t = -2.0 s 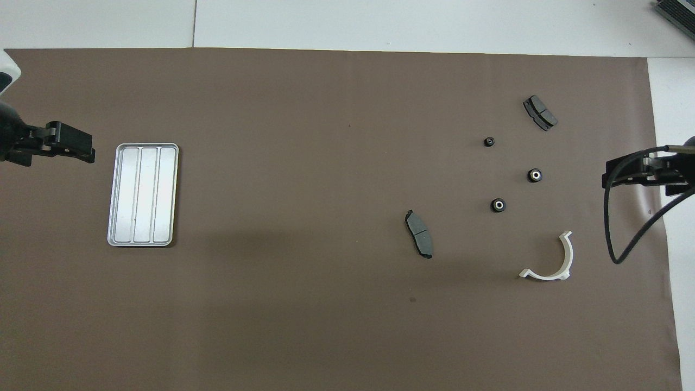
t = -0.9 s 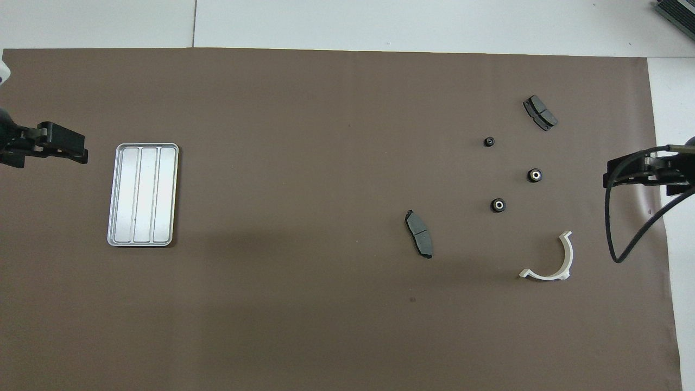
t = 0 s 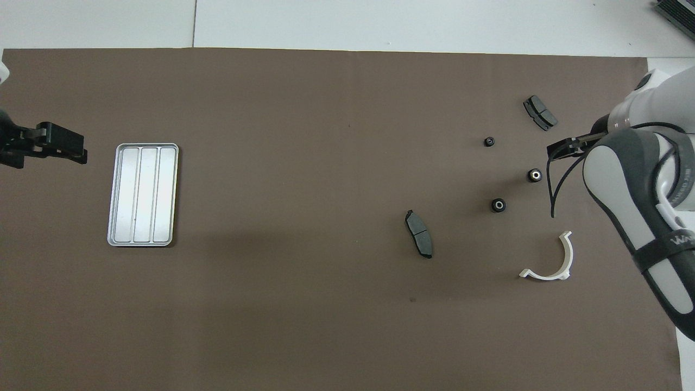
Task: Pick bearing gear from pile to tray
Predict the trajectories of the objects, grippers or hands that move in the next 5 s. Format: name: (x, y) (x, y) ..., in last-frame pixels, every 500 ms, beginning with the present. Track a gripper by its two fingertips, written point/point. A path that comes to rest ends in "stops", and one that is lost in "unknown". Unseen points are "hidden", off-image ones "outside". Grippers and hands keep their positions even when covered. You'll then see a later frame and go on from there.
black bearing gear: (534, 175) (534, 175) (534, 175) (534, 175) (534, 175) (534, 175) hidden hidden hidden hidden (324, 219)
robot's left gripper: (79, 156)/(18, 160) (79, 156)/(18, 160) (79, 156)/(18, 161) (79, 156)/(18, 161) (79, 156)/(18, 161) (79, 156)/(18, 161) (79, 156)/(18, 161) (80, 156)/(20, 160) (79, 157)/(19, 161) (89, 158)/(31, 163) (130, 146)/(75, 158)
robot's right gripper: (594, 148)/(552, 156) (569, 160)/(534, 172) (555, 166)/(523, 179) (550, 168)/(525, 179) (545, 170)/(533, 176) (544, 171)/(532, 175) (502, 163)/(487, 164) (394, 185)/(379, 183) (332, 214)/(318, 211) (334, 216)/(318, 213) (387, 187)/(348, 179)

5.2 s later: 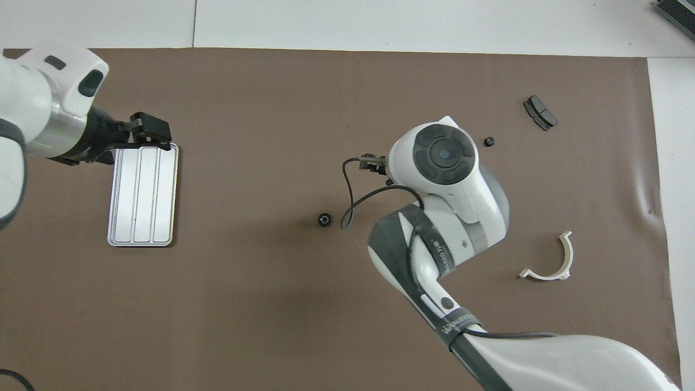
black bearing gear: (324, 219) (324, 219) hidden hidden hidden hidden hidden hidden hidden (156, 188) hidden
black bearing gear: hidden hidden (497, 205) (497, 205) (497, 205) (497, 194) (497, 181) hidden hidden hidden hidden
robot's left gripper: (181, 142)/(128, 156) (311, 168)/(265, 179) (345, 189)/(307, 197) (345, 211)/(308, 217) (344, 217)/(312, 222) (338, 219)/(318, 222) (333, 217)/(319, 219) (244, 159)/(229, 163) (148, 169)/(133, 170) (163, 188)/(146, 189) (176, 156)/(139, 160)
robot's right gripper: (436, 166)/(394, 160) (521, 157)/(481, 163) (523, 186)/(488, 198) (517, 201)/(486, 213) (513, 204)/(490, 214) (501, 203)/(489, 207) (509, 173)/(495, 174) (463, 174)/(448, 174) (366, 202)/(352, 201) (343, 215)/(330, 213) (375, 197)/(338, 188)

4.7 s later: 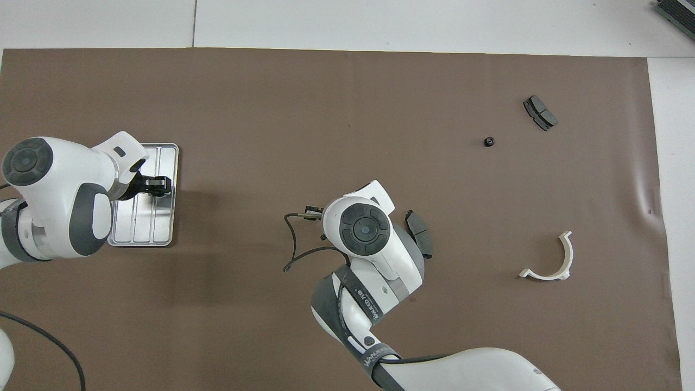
black bearing gear: hidden hidden (335, 211) (335, 211) hidden hidden hidden hidden hidden (119, 175) (126, 193)
robot's left gripper: (165, 180)/(138, 181) (211, 155)/(174, 161) (303, 184)/(269, 191) (345, 205)/(313, 210) (347, 206)/(318, 209) (349, 211)/(323, 213) (342, 211)/(329, 212) (302, 174)/(288, 176) (165, 147)/(149, 149) (123, 187)/(108, 187) (133, 199)/(109, 200)
robot's right gripper: (349, 213)/(327, 209) (416, 175)/(377, 167) (525, 136)/(485, 136) (521, 129)/(485, 133) (510, 135)/(476, 140) (501, 139)/(480, 142) (495, 139)/(486, 141) (501, 131)/(492, 132) (456, 144)/(446, 143) (366, 180)/(356, 177) (337, 198)/(327, 196)

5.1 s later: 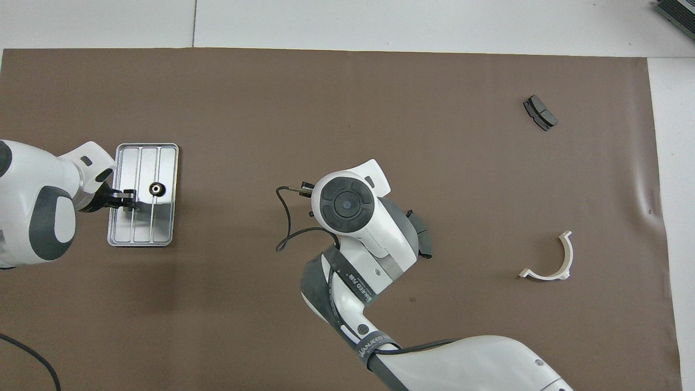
robot's left gripper: (135, 197)/(104, 197) (167, 167)/(126, 171) (257, 165)/(216, 173) (330, 190)/(292, 197) (340, 198)/(306, 204) (339, 205)/(313, 209) (336, 210)/(320, 212) (331, 210)/(324, 211) (291, 168)/(285, 170) (185, 167)/(177, 168) (141, 210)/(139, 210)
robot's right gripper: (336, 201)/(327, 198) (347, 203)/(321, 196) (442, 149)/(400, 141) (543, 139)/(495, 135) (640, 161)/(585, 156) (684, 178)/(623, 173) (681, 186)/(621, 181) (676, 189)/(615, 184) stops

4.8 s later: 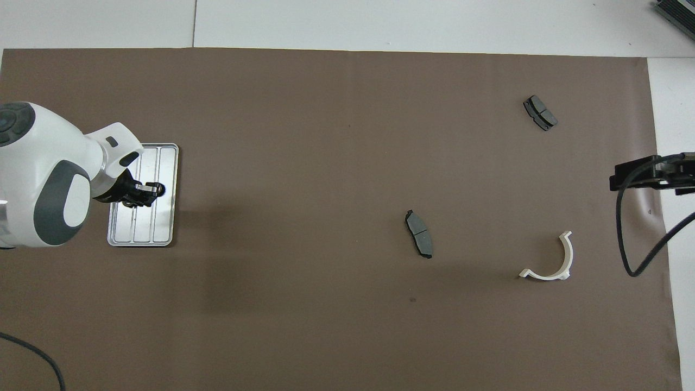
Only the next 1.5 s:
robot's left gripper: (146, 201)/(140, 201) (152, 225)/(146, 225) (147, 192)/(115, 193) (108, 169)/(55, 170)

